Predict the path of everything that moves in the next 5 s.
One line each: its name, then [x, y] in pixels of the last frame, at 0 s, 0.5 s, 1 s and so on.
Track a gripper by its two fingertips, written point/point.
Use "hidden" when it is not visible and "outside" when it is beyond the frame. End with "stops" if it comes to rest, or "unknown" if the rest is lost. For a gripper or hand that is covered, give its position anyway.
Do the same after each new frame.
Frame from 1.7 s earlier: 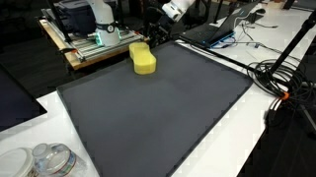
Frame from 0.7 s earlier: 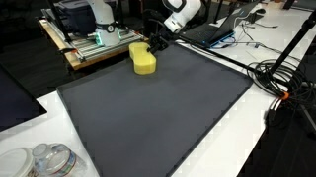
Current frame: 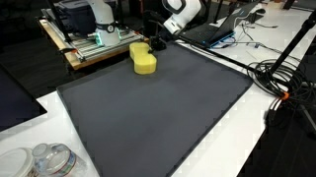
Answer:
yellow sponge: [143, 59] [143, 53] [145, 41] [159, 21] [184, 12] [196, 16] [194, 14] [187, 9] [180, 4] [188, 82] [184, 88]
gripper: [149, 54]/[150, 54] [148, 47]/[149, 47] [148, 30]/[148, 30] [159, 3]/[159, 4] outside outside [184, 2]/[184, 2] outside outside outside outside

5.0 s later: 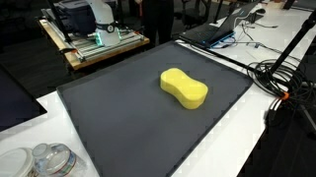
gripper: outside outside outside [205, 6]/[209, 10] [213, 17]/[215, 19] [216, 18]/[217, 20] [217, 31]/[217, 33] [215, 49]/[213, 49] [209, 53]/[207, 51] [201, 49]/[200, 47] [190, 49]/[192, 47]

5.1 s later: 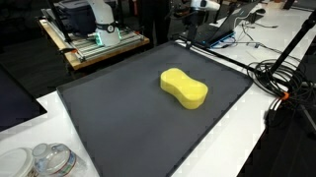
gripper: [188, 49]/[190, 47] [174, 48]/[178, 44] [158, 50]/[165, 44] [159, 50]/[167, 44] [158, 50]/[169, 43] [157, 55]/[170, 43] [165, 73]/[177, 58] [170, 85]/[181, 67] [182, 89]/[191, 71] [197, 84]/[199, 65] [217, 75]/[207, 57]

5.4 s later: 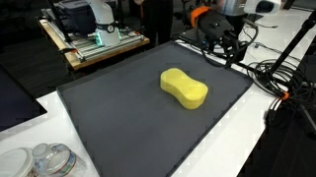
yellow sponge: [184, 88] [184, 88] [184, 88] [184, 88] [184, 88] [184, 88] [184, 87] [182, 82] [177, 67] [174, 47] [175, 23]
gripper: [225, 68]/[210, 55] [225, 60]/[214, 47] [216, 54]/[211, 44] [198, 59]/[201, 52] [185, 74]/[192, 67] [177, 80]/[184, 74] [178, 80]/[181, 77] [178, 78]/[179, 78] [173, 63]/[174, 63] [166, 39]/[166, 39] [165, 15]/[166, 16]

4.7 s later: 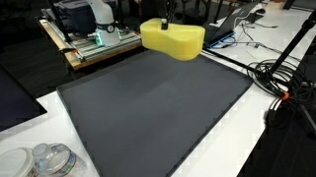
yellow sponge: [173, 39] [177, 15] hidden hidden hidden hidden [181, 54] [187, 135] [189, 143] stops
gripper: [165, 31]/[165, 31] [166, 7]/[167, 8] outside outside outside outside outside outside outside [182, 2]/[183, 12] [189, 10]/[194, 14]

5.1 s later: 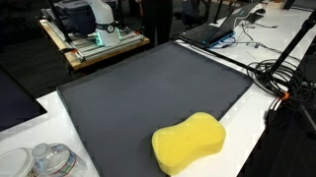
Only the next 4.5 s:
gripper: [189, 10]/[194, 14] [192, 3]/[195, 10] outside/[212, 0] outside/[223, 4] [233, 4]/[231, 13] [232, 8]/[232, 15] [212, 10]/[220, 13] [163, 19]/[182, 16] [137, 32]/[159, 26] [134, 38]/[157, 30]

